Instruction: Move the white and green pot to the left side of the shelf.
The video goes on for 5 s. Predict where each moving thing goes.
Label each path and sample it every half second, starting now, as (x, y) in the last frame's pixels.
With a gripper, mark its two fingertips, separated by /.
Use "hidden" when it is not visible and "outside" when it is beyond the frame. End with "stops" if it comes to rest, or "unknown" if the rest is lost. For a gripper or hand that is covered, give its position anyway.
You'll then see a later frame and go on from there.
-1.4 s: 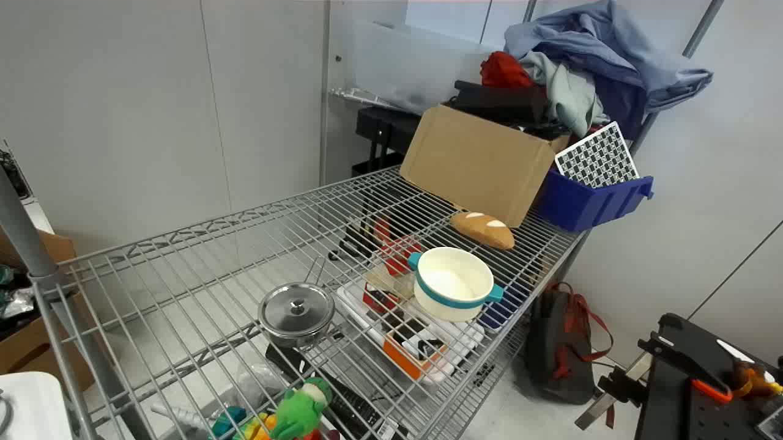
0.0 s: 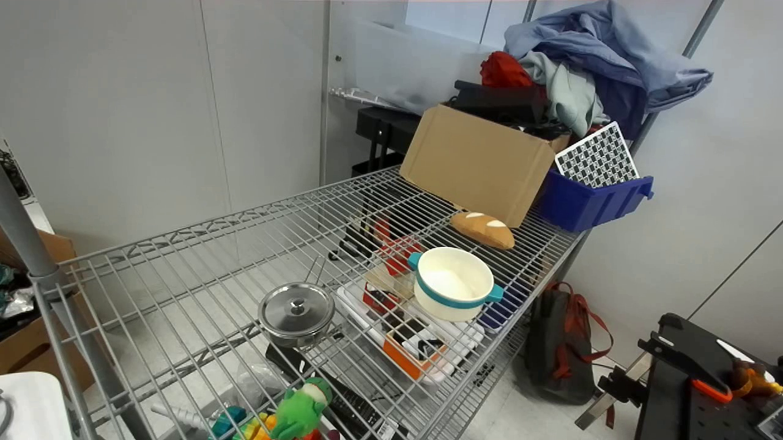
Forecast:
white and green pot: (454, 284) (454, 284) (454, 284) (454, 284) (454, 284) (454, 284) (455, 283) (457, 280) (448, 272) (423, 313) (428, 343)
gripper: outside outside (573, 164)/(540, 182) (540, 239)/(508, 268) (509, 269)/(479, 302) (474, 268)/(445, 301) (451, 280)/(428, 305) (435, 293)/(429, 300) (434, 292)/(432, 294) (400, 348)/(398, 352) (411, 391)/(408, 396)

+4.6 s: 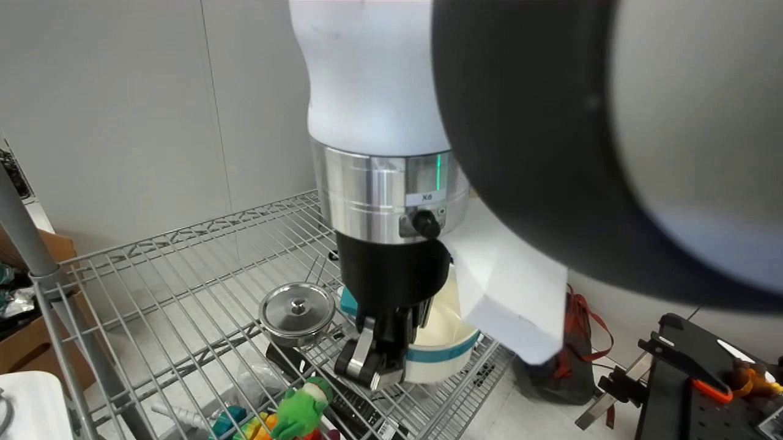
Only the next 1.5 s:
white and green pot: (417, 325) (431, 348) (452, 350) (466, 351)
gripper: (398, 366)/(395, 371) (411, 389)/(409, 394) (410, 388)/(408, 392) (404, 393)/(402, 397)

